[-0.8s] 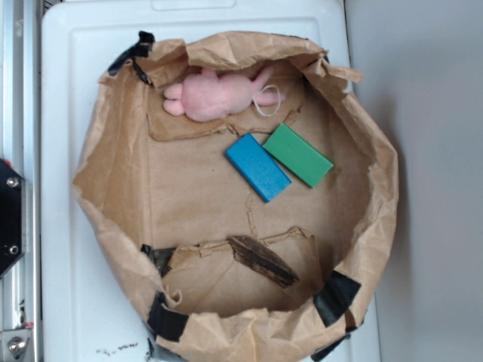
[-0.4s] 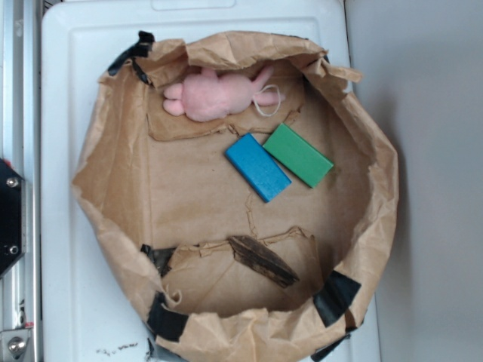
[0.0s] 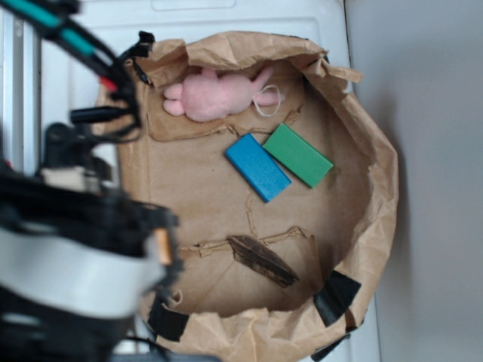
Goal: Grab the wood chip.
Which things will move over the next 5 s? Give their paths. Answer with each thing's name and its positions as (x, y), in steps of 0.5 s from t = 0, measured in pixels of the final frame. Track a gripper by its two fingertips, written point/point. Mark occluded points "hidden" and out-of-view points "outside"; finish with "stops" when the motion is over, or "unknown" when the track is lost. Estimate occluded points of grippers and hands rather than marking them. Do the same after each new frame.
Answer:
black robot gripper: (106, 189)/(87, 290) (141, 200)/(120, 300) (232, 217)/(211, 311) (309, 230)/(291, 321) (304, 209)/(283, 300) (288, 196)/(266, 279) (283, 215)/(262, 286) (279, 234)/(259, 293) (280, 230)/(264, 278) (283, 221)/(271, 257) (285, 215)/(275, 245)

